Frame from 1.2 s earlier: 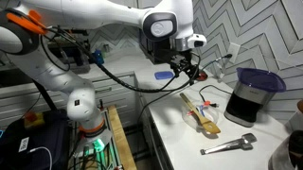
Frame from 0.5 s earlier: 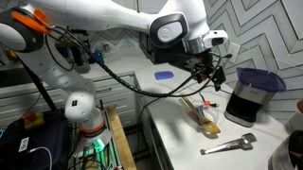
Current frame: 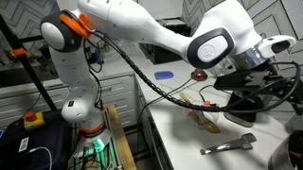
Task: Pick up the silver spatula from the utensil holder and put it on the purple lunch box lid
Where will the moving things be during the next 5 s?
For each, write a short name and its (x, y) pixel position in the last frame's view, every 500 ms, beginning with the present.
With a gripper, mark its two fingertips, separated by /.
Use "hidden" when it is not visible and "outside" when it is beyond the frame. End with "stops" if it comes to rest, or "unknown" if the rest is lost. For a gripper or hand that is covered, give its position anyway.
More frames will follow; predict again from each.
gripper: (300, 113)/(263, 108) outside/(274, 110) (301, 127)/(264, 121) outside/(278, 136) outside/(293, 148) outside/(291, 146) outside/(291, 152) outside/(301, 158) outside outside outside

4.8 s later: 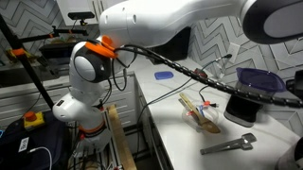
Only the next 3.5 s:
silver spatula: hidden (285, 80) (274, 72) (263, 63) (257, 66) (258, 79) (261, 83) (262, 84)
gripper: outside (275, 70)/(274, 71) (252, 69)/(252, 69) (264, 56)/(263, 57) (253, 66)/(252, 66) (256, 78)/(256, 78) (261, 74)/(260, 74) (262, 75)/(260, 77)

